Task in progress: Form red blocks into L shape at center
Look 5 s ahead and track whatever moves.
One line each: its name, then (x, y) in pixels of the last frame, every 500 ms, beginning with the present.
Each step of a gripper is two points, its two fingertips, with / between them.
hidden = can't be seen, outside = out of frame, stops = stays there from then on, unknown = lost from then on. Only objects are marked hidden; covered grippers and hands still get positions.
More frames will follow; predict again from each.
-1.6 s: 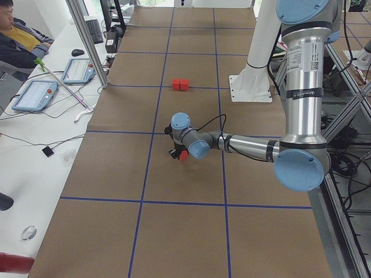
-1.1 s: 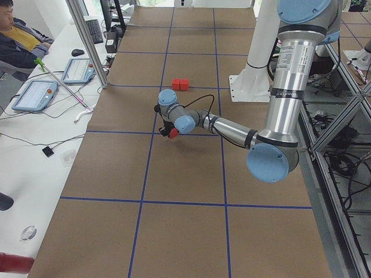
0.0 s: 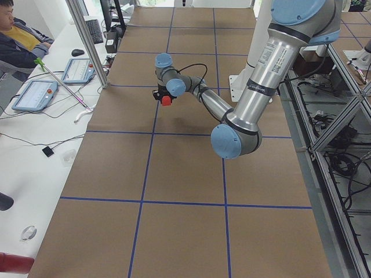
red block: (166, 101) (168, 93) (170, 87) (173, 88) (175, 88) stops
robot's left gripper: (162, 103)/(171, 102) (164, 91)/(172, 92) (166, 88)/(174, 90) (170, 89)/(177, 91) (172, 90)/(180, 91) (172, 90)/(179, 91) (172, 91)/(179, 92) (172, 91)/(179, 92) (172, 91)/(180, 92) (170, 90)/(183, 91) (167, 87)/(180, 88)

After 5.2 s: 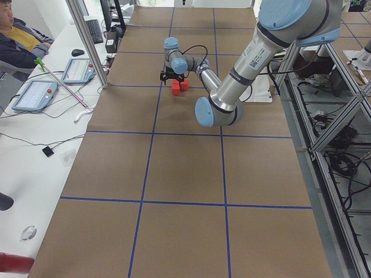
robot's left gripper: (166, 85)/(179, 86) (157, 91)/(171, 92) (141, 123)/(156, 120) (136, 175)/(152, 163) (153, 220)/(163, 200) (159, 219)/(165, 197) (157, 218)/(163, 196) (157, 220)/(163, 198) stops

